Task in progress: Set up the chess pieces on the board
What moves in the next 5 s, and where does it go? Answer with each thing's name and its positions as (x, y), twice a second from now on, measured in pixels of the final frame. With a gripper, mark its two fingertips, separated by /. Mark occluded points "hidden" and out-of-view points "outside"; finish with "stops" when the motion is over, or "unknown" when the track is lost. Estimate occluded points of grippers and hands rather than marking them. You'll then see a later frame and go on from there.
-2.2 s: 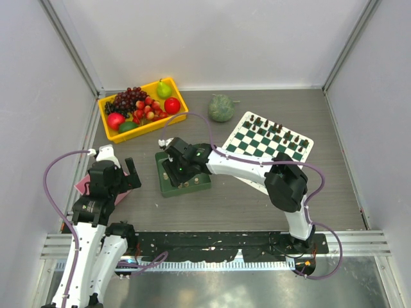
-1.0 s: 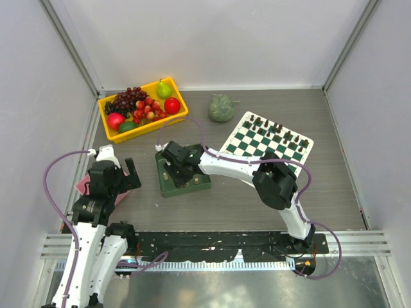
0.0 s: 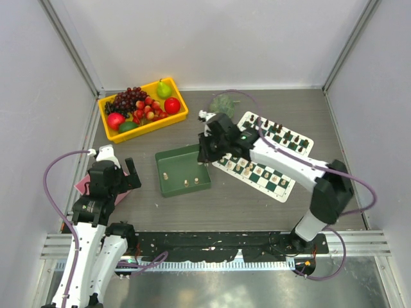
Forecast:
light wooden chess piece: (200, 163) (239, 170) (253, 174) (254, 176) (256, 177) (256, 177) (256, 177) (256, 177) (256, 177) hidden hidden
robot's right gripper: (200, 159)/(203, 159) (241, 166)/(244, 166) (257, 176)/(260, 176) (254, 173)/(257, 173) (254, 175)/(257, 175) (253, 175)/(259, 176) (254, 173)/(263, 175) (229, 144)/(242, 143) (173, 169)/(182, 164) (165, 171)/(172, 166) (161, 175)/(169, 170)

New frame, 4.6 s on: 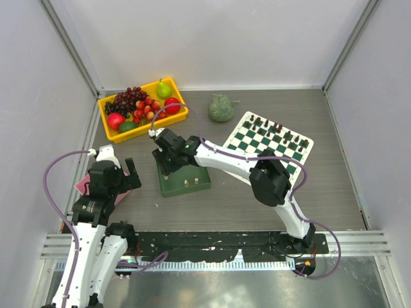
robot's right gripper: (163, 173)/(171, 168) (161, 175)/(169, 170) (161, 177)/(167, 173) (160, 176)/(165, 173) (162, 176)/(167, 173) (165, 176)/(167, 174) (180, 167)/(182, 165) (229, 177)/(232, 176) (257, 186)/(261, 186) (261, 180)/(265, 181) (263, 179)/(266, 180)

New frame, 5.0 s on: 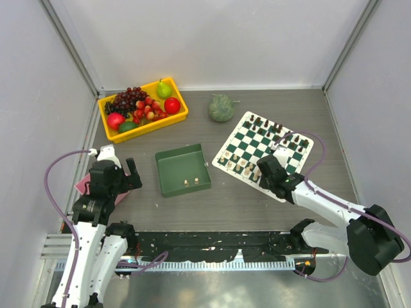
robot's right gripper: (263, 180)/(266, 180) (262, 179)/(265, 180) (261, 179)/(266, 180) (259, 168)/(269, 170) (219, 155)/(231, 153) (187, 182)/(199, 176) (182, 185)/(194, 178) (184, 187)/(193, 181) (187, 184)/(190, 182) (184, 175)/(187, 173) (186, 170)/(189, 168)

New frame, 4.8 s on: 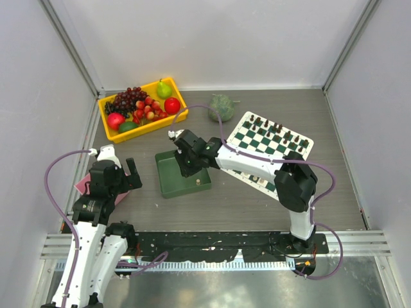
robot's right gripper: (184, 174)/(187, 172) (186, 168)/(189, 166) (186, 170)/(189, 168) (182, 170)/(190, 166) (180, 167)/(189, 162) (182, 167)/(189, 164) (184, 168)/(189, 166) (190, 166)/(194, 164) (233, 166)/(237, 165) (261, 185)/(264, 186) (267, 183)/(270, 184)

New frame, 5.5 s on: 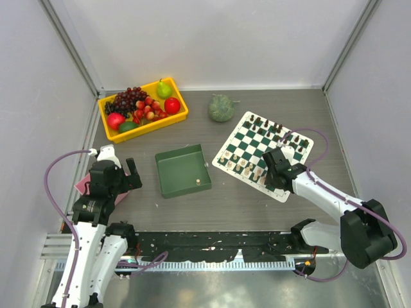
green square tray: (183, 171) (183, 171) (183, 171) (183, 171) (184, 173) (185, 176) (186, 178) (184, 182) stops
robot's right gripper: (270, 182)/(273, 183) (268, 182)/(275, 183) (264, 170)/(276, 173) (219, 164)/(232, 162) (203, 167)/(211, 165) (207, 167)/(208, 166) (207, 166)/(208, 165) (203, 165)/(204, 164) (196, 165)/(199, 161) (194, 164)/(201, 155) (198, 182)/(205, 175)

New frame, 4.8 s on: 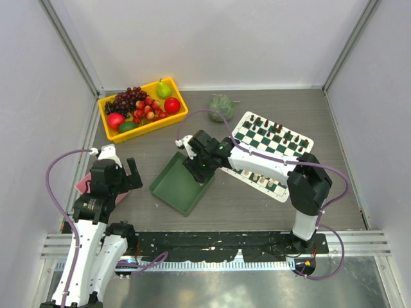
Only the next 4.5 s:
robot's right gripper: (197, 179)/(204, 171) (199, 185)/(207, 177) (200, 185)/(205, 180) (200, 183)/(202, 181) (198, 172)/(200, 170) (220, 165)/(223, 164) (257, 159)/(260, 159) (277, 175)/(280, 176) (280, 187)/(283, 188) (278, 188)/(281, 190)

